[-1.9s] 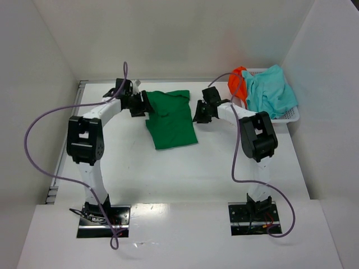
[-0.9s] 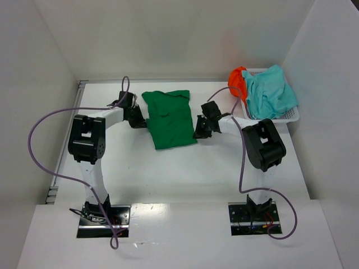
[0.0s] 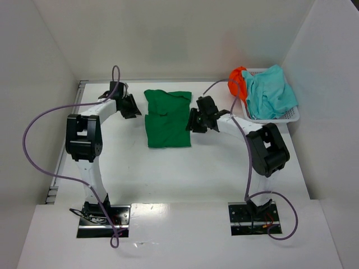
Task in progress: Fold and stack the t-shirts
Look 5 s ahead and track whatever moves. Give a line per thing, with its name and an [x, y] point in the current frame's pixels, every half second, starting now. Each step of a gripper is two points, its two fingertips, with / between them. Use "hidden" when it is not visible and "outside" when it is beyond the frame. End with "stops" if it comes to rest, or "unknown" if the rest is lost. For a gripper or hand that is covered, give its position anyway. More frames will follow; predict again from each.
left gripper: [136, 118]/[142, 115] [140, 116]/[146, 113] [142, 119]/[148, 116] [143, 120]/[149, 118] [145, 118]/[148, 117] [147, 114]/[149, 113] [151, 116]/[153, 114] [147, 109]/[153, 107] [146, 120]/[154, 118] [148, 142]/[156, 139] [150, 146]/[156, 144]
right gripper: [186, 129]/[192, 132] [184, 115]/[192, 117] [183, 115]/[190, 117] [181, 117]/[189, 119] [184, 116]/[186, 117] [186, 115]/[188, 116] [188, 114]/[190, 115] [186, 115]/[195, 117] [186, 124]/[197, 127] [188, 138]/[197, 141] [189, 143]/[195, 145]

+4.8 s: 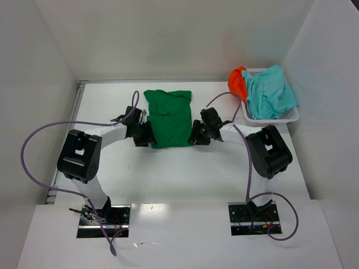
green t-shirt: [171, 119] [171, 120] [170, 126] [170, 135] [171, 134] [170, 128] [169, 126] [169, 124] stops
left gripper: [149, 146]/[156, 143] [151, 146]/[155, 145] [153, 152]/[155, 151] [153, 158]/[155, 157] [150, 144]/[152, 143] [147, 126]/[149, 125] [145, 120]/[151, 118] [144, 117]/[152, 113] [150, 116]/[156, 114] [156, 116]/[159, 114] [150, 111]/[156, 108]
right gripper: [188, 142]/[196, 145] [190, 144]/[194, 145] [191, 149]/[193, 150] [193, 153]/[195, 155] [194, 137]/[197, 139] [191, 118]/[193, 120] [189, 112]/[194, 115] [189, 111]/[198, 115] [187, 113]/[193, 116] [186, 115]/[189, 117] [187, 112]/[190, 114]

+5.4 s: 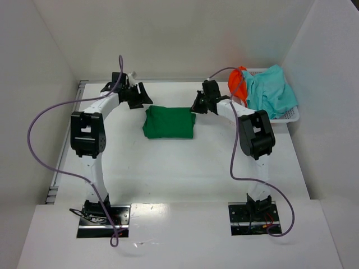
left gripper: [144, 107]/[153, 103] [147, 131]/[155, 128] [147, 135]/[154, 133] [147, 137]/[153, 135] [148, 139]/[151, 138] [145, 138]/[148, 137] [140, 137]/[147, 136] [139, 135]/[149, 132] [144, 129]/[156, 125] [147, 125]/[161, 120] [153, 123]/[160, 120]
right gripper: [189, 110]/[191, 112] [191, 115]/[194, 117] [189, 124]/[195, 126] [189, 133]/[195, 135] [191, 134]/[193, 135] [192, 132]/[195, 134] [192, 129]/[200, 133] [193, 125]/[202, 128] [197, 117]/[202, 119] [197, 115]/[201, 117] [199, 115]/[203, 117]

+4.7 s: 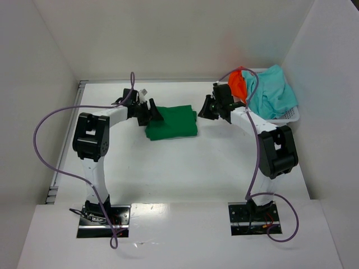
green t-shirt: [171, 122] [171, 120] [146, 114] [121, 108] [99, 103] stops
left gripper: [149, 125]/[163, 119] [156, 122]/[159, 120] [132, 115]/[136, 113] [107, 108]/[113, 105] [86, 103]/[94, 98] [80, 84]/[92, 78] [97, 108]/[100, 105] [92, 105]/[95, 103] [88, 107]/[91, 105] [85, 117]/[88, 115] [93, 94]/[96, 91]
right gripper: [197, 115]/[201, 117] [200, 114]/[204, 117] [202, 113]/[207, 116] [203, 112]/[210, 116] [204, 112]/[212, 115] [204, 110]/[218, 117] [204, 109]/[219, 117] [176, 91]/[184, 95] [154, 83]/[157, 84] [154, 86]/[157, 88] [169, 80]/[173, 82]

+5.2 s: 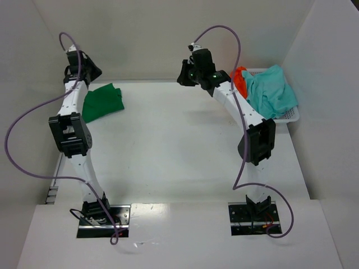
green t-shirt: [99, 104] [99, 103] [99, 103] [100, 103] [101, 102] [104, 101] [107, 99] stops
left gripper: [100, 75]/[102, 72] [113, 85]/[116, 83] [115, 87]/[117, 85] [117, 89]/[119, 87] [119, 91]/[122, 89] [114, 84]/[119, 81] [108, 77]/[115, 72] [98, 93]/[101, 87] [88, 106]/[92, 101] [88, 117]/[92, 112] [89, 107]/[94, 103]
right gripper: [177, 81]/[181, 85] [202, 77]/[206, 82] [202, 79]/[206, 85] [201, 81]/[205, 87] [201, 83]/[205, 89] [203, 84]/[207, 90] [205, 84]/[210, 90] [205, 86]/[210, 92] stops

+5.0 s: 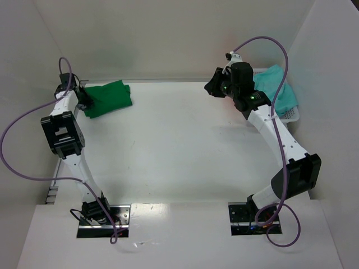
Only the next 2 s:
left gripper: [89, 107]/[94, 103] [90, 114]/[93, 109] [84, 117]/[88, 111] [82, 118]/[87, 112] [80, 97]/[93, 90]
right gripper: [204, 87]/[209, 94] [204, 87]/[209, 94] [204, 90]/[209, 96] [205, 90]/[211, 96] [225, 87]/[237, 93]

